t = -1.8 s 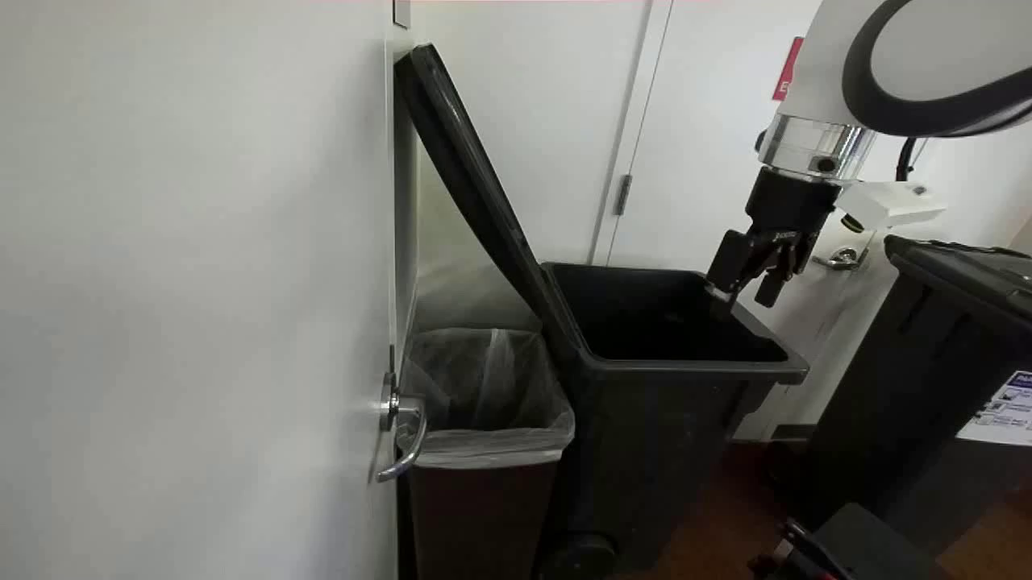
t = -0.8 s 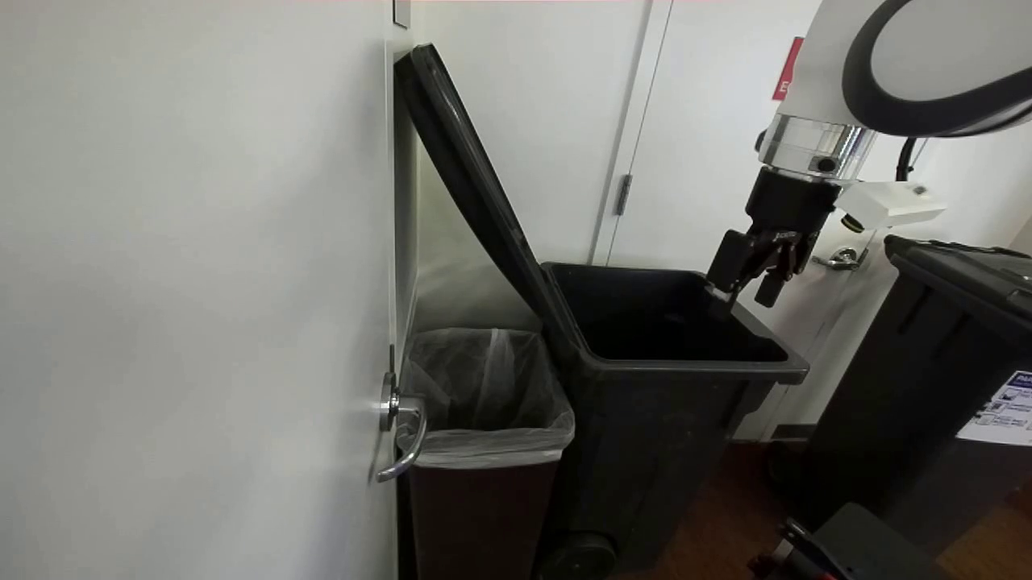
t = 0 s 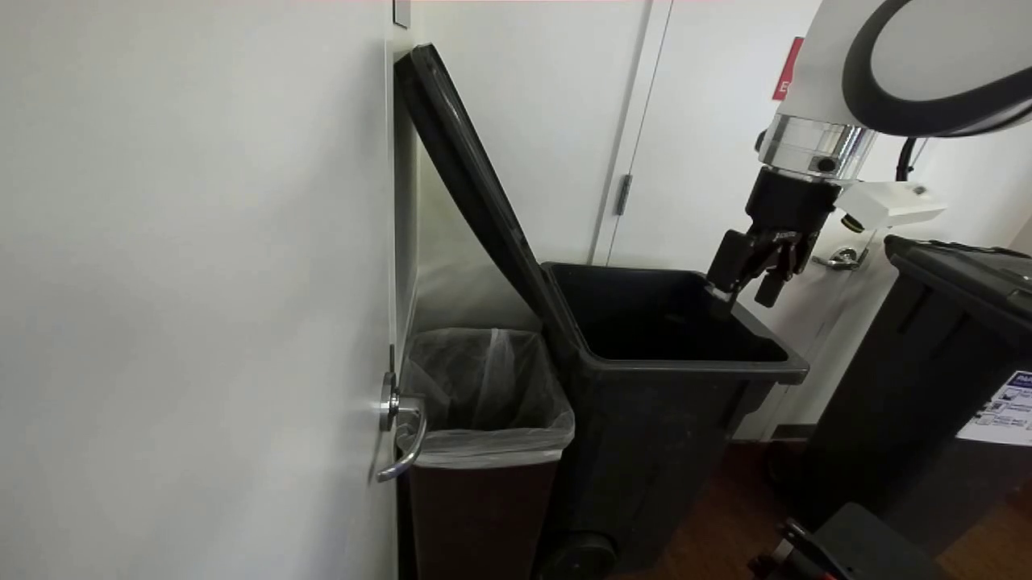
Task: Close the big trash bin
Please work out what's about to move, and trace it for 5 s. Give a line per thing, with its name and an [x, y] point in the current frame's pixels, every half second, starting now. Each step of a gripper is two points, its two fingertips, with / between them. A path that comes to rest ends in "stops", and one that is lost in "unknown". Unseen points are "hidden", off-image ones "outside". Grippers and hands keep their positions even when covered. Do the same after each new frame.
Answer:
gripper: [759, 302]/[718, 315] [759, 302]/[718, 315] [759, 302]/[718, 315] [736, 289]/[695, 302] [642, 241]/[605, 269] [601, 197]/[560, 228] [595, 192]/[554, 224] [552, 160]/[509, 197] [517, 145]/[474, 185] [497, 166]/[457, 208] [473, 171]/[432, 209]

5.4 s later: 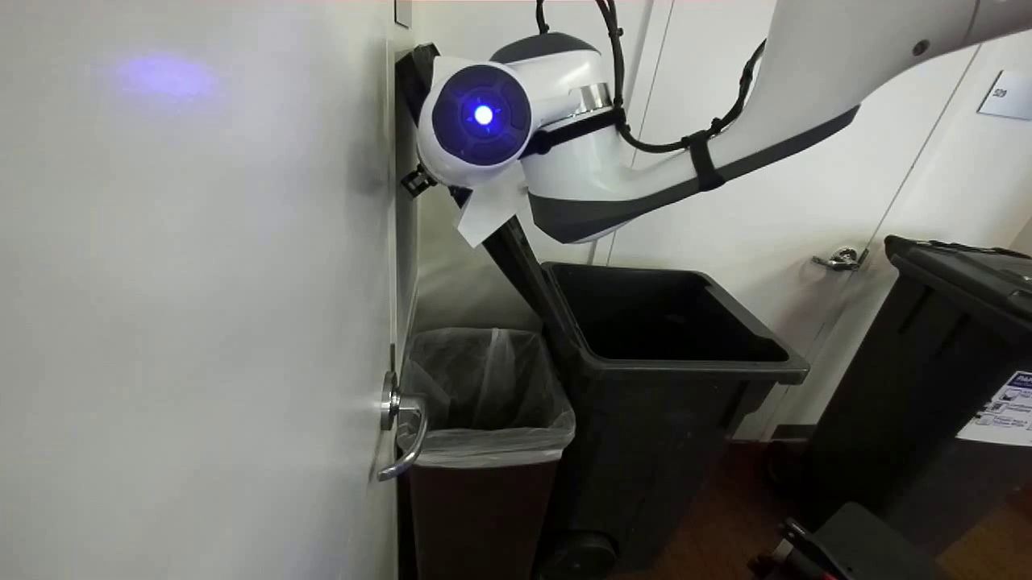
black wheelie bin lid: [480, 188] [482, 188] [484, 187] [488, 186] [521, 176] [546, 171] [569, 170] [590, 172] [591, 173] [607, 178] [622, 183]
gripper: [464, 146]/[421, 183] [465, 138]/[429, 167] [456, 147]/[432, 164] [472, 142]/[446, 154] [516, 126]/[489, 133] [552, 119]/[525, 121] [593, 117]/[568, 114] [620, 120]/[597, 114] [619, 120]/[595, 114] [641, 123]/[620, 115] [672, 132]/[654, 119]

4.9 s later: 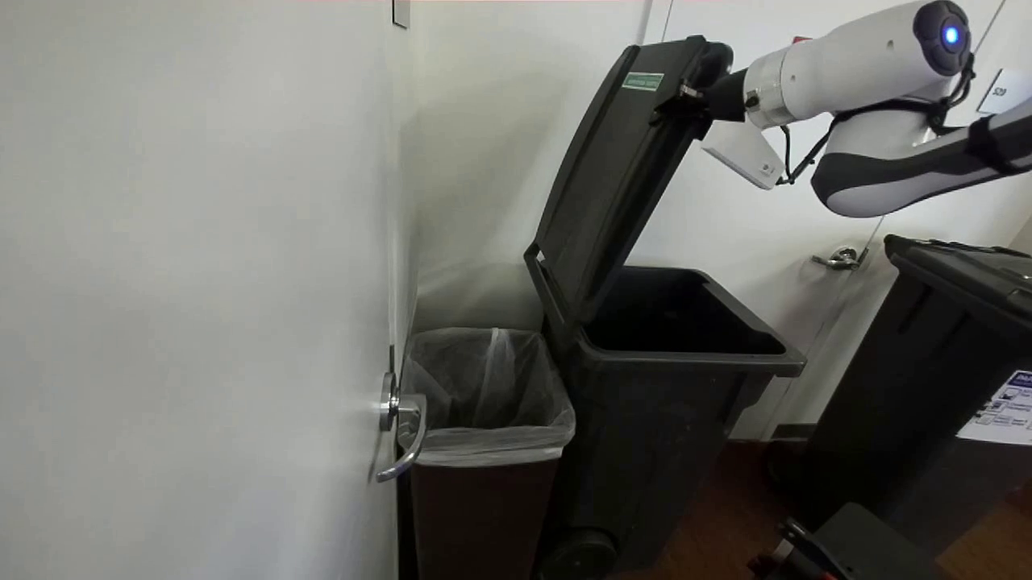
black wheelie bin lid: [621, 182] [633, 192] [640, 201] [649, 214] [655, 226] [657, 232] [660, 240] [663, 252] [663, 268] [659, 286] [659, 294]
gripper: [669, 130]/[650, 118] [689, 141]/[673, 127] [704, 153]/[689, 137] [723, 172]/[709, 154] [736, 190]/[724, 171] [741, 199]/[730, 179] [744, 200]/[734, 180] [755, 223]/[747, 203] [762, 254]/[756, 234] [758, 287]/[756, 267] [753, 303]/[751, 283]

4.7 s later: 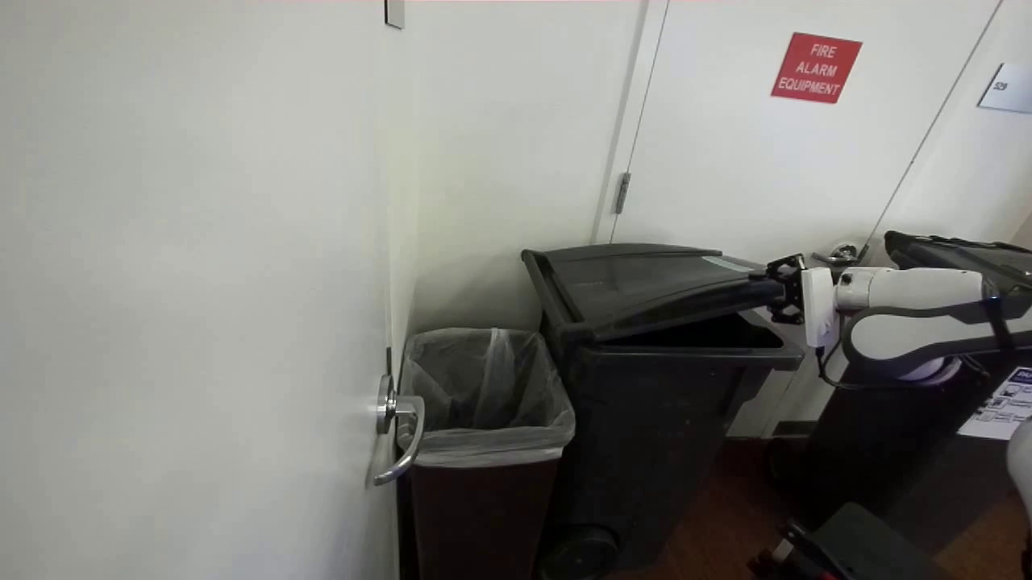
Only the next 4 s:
gripper: [756, 296]/[754, 276] [754, 303]/[753, 283] [755, 308]/[755, 288] [753, 316]/[753, 296] [752, 322]/[753, 302] [757, 350]/[757, 321] [803, 365]/[796, 325] [838, 358]/[818, 319] [833, 348]/[799, 315]

